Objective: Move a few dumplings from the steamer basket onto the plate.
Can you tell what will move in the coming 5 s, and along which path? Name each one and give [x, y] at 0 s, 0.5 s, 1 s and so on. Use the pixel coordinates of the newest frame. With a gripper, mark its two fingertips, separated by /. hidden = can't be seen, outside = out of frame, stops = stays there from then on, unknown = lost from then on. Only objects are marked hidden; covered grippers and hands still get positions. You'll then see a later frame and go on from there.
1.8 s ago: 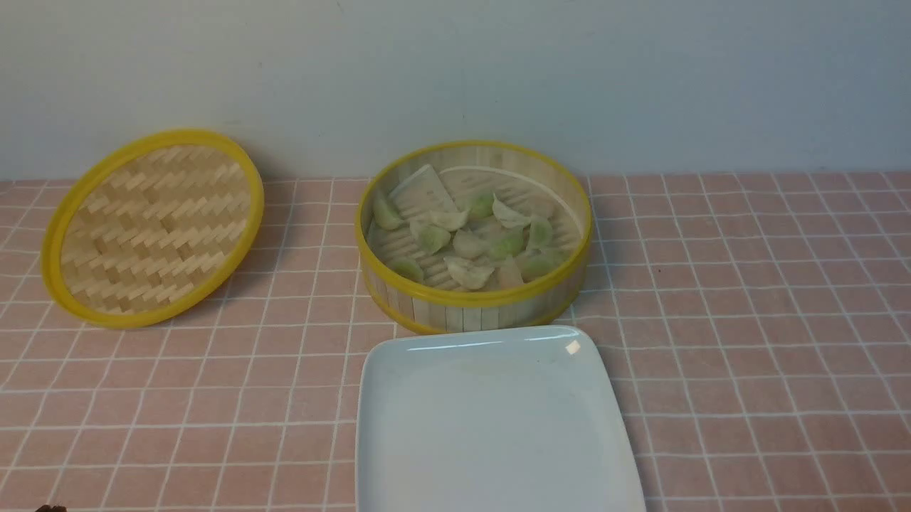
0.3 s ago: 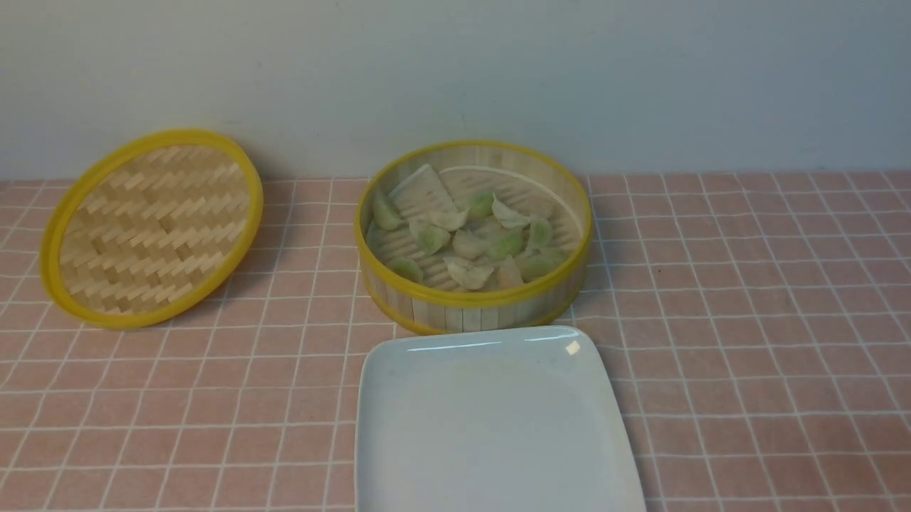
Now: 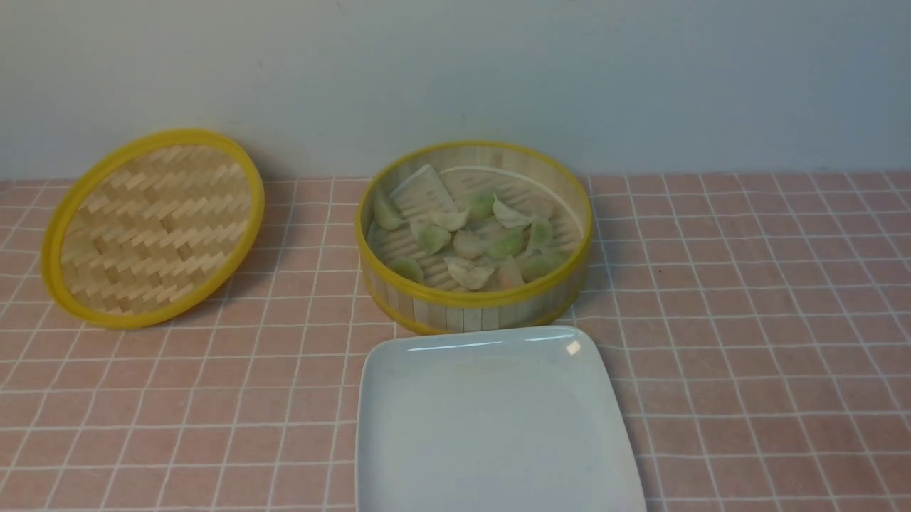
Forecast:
green dumpling: [407, 269] [407, 269] [407, 269] [407, 269] [405, 269] [401, 214] [405, 240] [420, 443] [428, 479] stops
green dumpling: [539, 233] [539, 233] [539, 233] [539, 233] [538, 233] [535, 233] [535, 233] [535, 233] [535, 233] [535, 233] [531, 206]
robot's left gripper: outside [223, 375]/[223, 375] [381, 213]/[390, 216] [400, 245]/[440, 261] [396, 259]/[430, 275] [396, 224]/[422, 236] [399, 224]/[432, 234] [429, 432]/[462, 452] [439, 343]/[452, 351] [312, 368]/[312, 368] [236, 381]/[236, 381]
robot's right gripper: outside outside [908, 395]/[908, 395] [889, 398]/[889, 398] [887, 398]/[887, 398] [882, 397]/[882, 397] [869, 392]/[869, 392] [866, 370]/[866, 370] [753, 184]/[754, 184] [558, 175]/[572, 173] [517, 222]/[543, 218]

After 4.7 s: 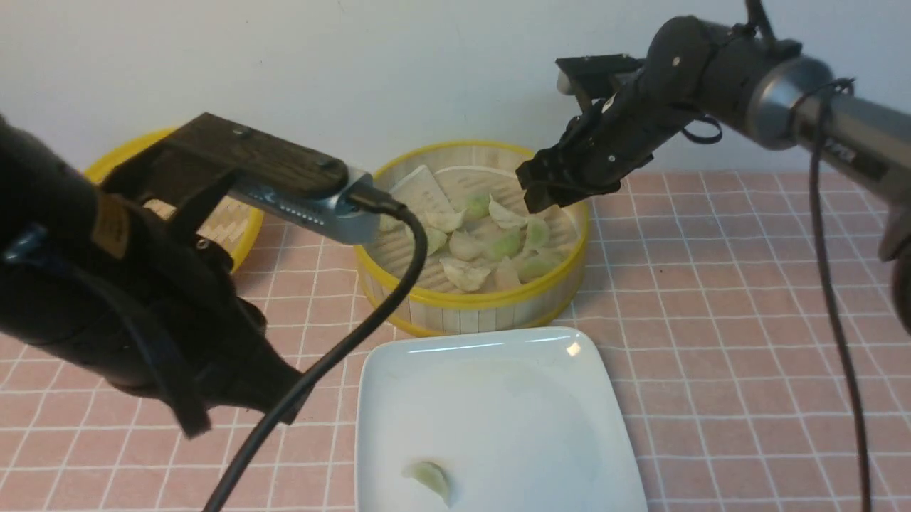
green dumpling: [535, 233] [528, 188] [521, 142] [535, 198] [564, 323] [588, 424] stops
green dumpling: [534, 266] [534, 266] [534, 266] [534, 266] [534, 266] [534, 266] [535, 259] [545, 259] [548, 260] [547, 261] [555, 249]
robot's left gripper: [267, 385]/[267, 385] [231, 379]/[231, 379] stops
robot's right gripper: [530, 201]/[555, 196] [526, 229]/[538, 227] [531, 133]/[532, 133] [520, 174]/[521, 174] [509, 386]/[532, 377] [534, 204]/[570, 189] [532, 243]/[563, 227] [525, 252]/[548, 242] [533, 248]/[558, 240] [535, 266]/[556, 258] [543, 204]/[553, 201]

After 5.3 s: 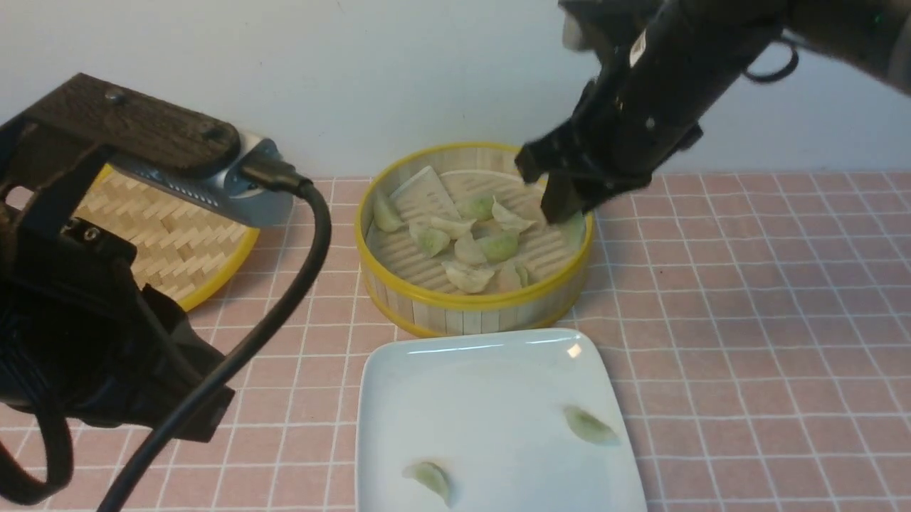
green dumpling: [571, 228] [488, 425] stops
robot's left gripper: [211, 376]/[211, 376] [205, 374]/[205, 374] [183, 362]/[183, 362] [206, 349]/[206, 349] [207, 307]/[207, 307] outside outside outside stops
robot's right gripper: [552, 210]/[564, 208] [487, 404]/[518, 392] [586, 184]/[602, 181] outside outside outside outside outside outside outside outside

